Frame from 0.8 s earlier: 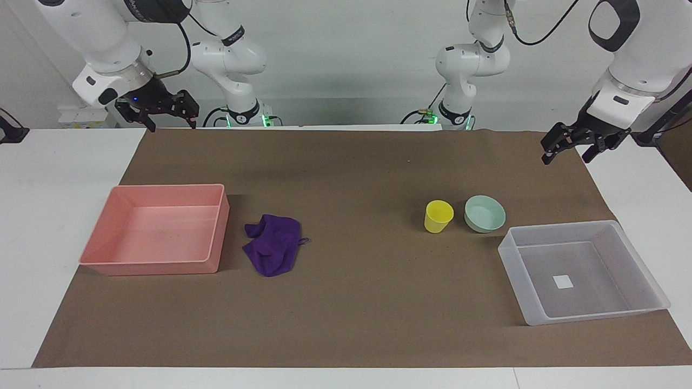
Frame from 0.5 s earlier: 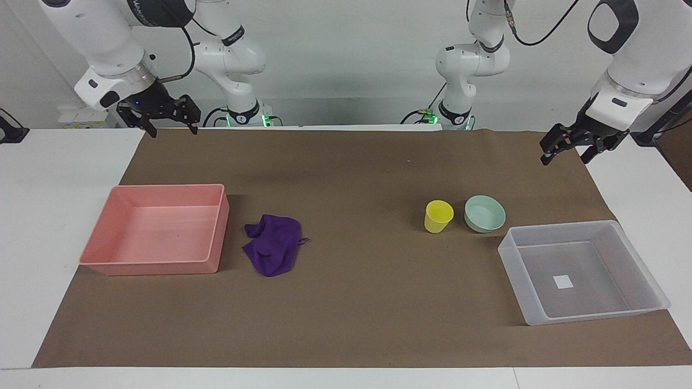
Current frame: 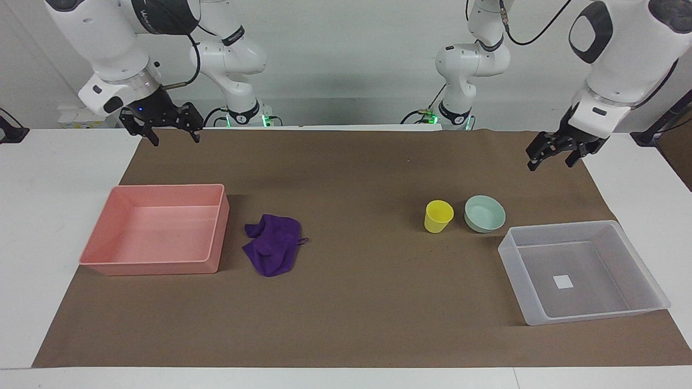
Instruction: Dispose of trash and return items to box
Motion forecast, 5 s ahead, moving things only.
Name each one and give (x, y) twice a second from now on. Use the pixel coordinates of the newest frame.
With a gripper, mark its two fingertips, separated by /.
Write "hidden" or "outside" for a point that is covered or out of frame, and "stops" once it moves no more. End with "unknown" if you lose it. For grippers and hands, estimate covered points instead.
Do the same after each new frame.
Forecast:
purple cloth: (274, 244) (274, 244) (274, 244) (273, 245) (271, 245) (252, 223) (215, 198) (173, 197) (178, 217) (183, 227) (185, 228)
mint green bowl: (484, 213) (484, 213) (484, 213) (481, 212) (489, 203) (520, 221) (548, 252) (551, 272) stops
robot's left gripper: (533, 168)/(567, 164) (502, 183)/(531, 178) (488, 198)/(511, 193) (492, 211)/(497, 209) (500, 205)/(502, 205) (545, 190)/(546, 190) (571, 250)/(572, 250) (564, 265)/(566, 265) (571, 259)/(591, 251) (487, 219)/(516, 212) (445, 213)/(472, 207)
robot's right gripper: (159, 143)/(197, 141) (203, 191)/(239, 184) (245, 226)/(277, 220) (261, 239)/(282, 235) (272, 237)/(273, 236) (254, 209)/(255, 209) (208, 174)/(210, 174) (167, 176)/(168, 176) (174, 206)/(175, 206) (164, 206)/(183, 206) (153, 178)/(187, 176)

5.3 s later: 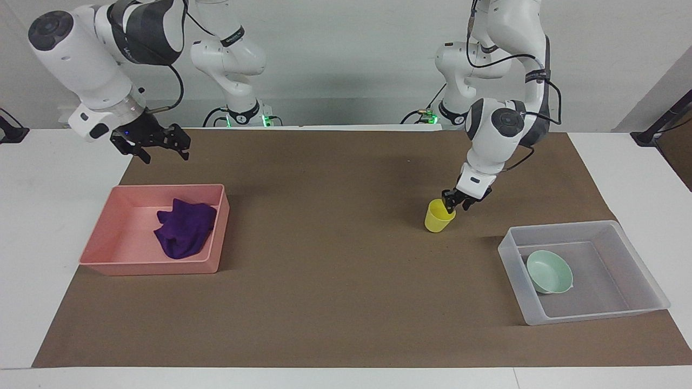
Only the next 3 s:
yellow cup: (439, 215) (445, 220) (515, 229) (558, 249) (553, 256) (547, 258) (546, 258)
robot's left gripper: (449, 213)/(465, 209) (457, 216)/(458, 216) (534, 221)/(535, 220) (579, 243)/(580, 242) (557, 252)/(559, 250) (571, 248)/(590, 233) (559, 188)/(592, 180)
robot's right gripper: (150, 160)/(186, 157) (144, 132)/(181, 128) (148, 134)/(188, 130) (149, 134)/(188, 130) (151, 136)/(189, 131) (152, 145)/(190, 141) (152, 144)/(189, 139)

